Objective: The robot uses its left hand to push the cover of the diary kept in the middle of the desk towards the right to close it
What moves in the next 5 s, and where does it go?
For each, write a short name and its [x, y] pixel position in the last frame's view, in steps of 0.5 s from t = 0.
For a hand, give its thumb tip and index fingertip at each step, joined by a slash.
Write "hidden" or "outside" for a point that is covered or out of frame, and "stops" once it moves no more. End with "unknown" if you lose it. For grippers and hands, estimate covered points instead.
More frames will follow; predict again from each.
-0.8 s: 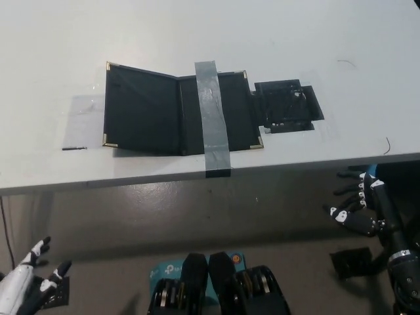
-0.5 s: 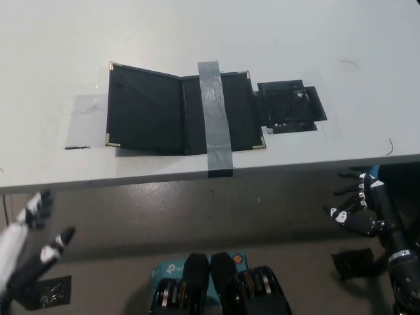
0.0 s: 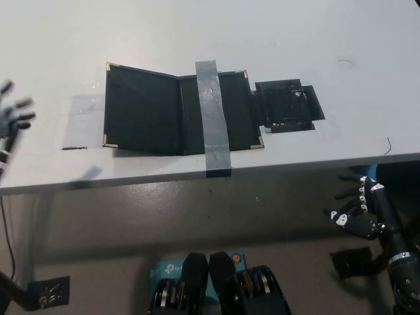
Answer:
black diary with gold corners: [180, 112] [180, 112] [180, 112] [180, 112] [180, 112] [180, 113] [180, 113] [183, 113] [183, 112] [197, 110] [216, 110]
left robot hand: [14, 128]/[10, 84] [2, 136]/[2, 96] [0, 139]/[24, 114] [16, 130]/[67, 112] [8, 128]/[63, 110] [0, 128]/[36, 107] [0, 144]/[44, 129] [18, 140]/[68, 127] [48, 131]/[96, 126] [103, 115]/[145, 119] [195, 95]/[223, 108]
right robot hand: [325, 211]/[339, 177] [325, 213]/[339, 178] [325, 213]/[339, 179] [326, 203]/[339, 169] [326, 203]/[339, 169] [325, 205]/[339, 170] [325, 206]/[339, 171] [326, 203]/[339, 170] [325, 201]/[337, 168] [323, 200]/[334, 168] [322, 203]/[332, 171]

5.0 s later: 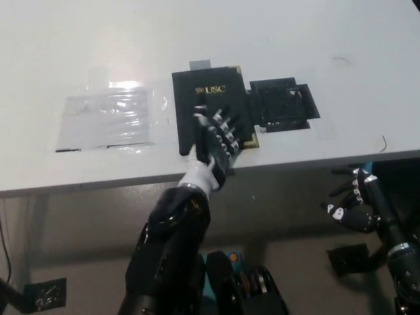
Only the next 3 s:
left robot hand: [201, 95]/[227, 109] [260, 126]/[258, 118] [279, 157]/[266, 130] [190, 185]/[185, 151] [53, 232]/[63, 213] [0, 262]/[19, 247] [0, 257]/[15, 240]
right robot hand: [322, 204]/[332, 171] [319, 213]/[330, 177] [319, 215]/[329, 181] [320, 217]/[330, 183] [319, 217]/[330, 182] [320, 211]/[330, 177] [320, 211]/[330, 177]

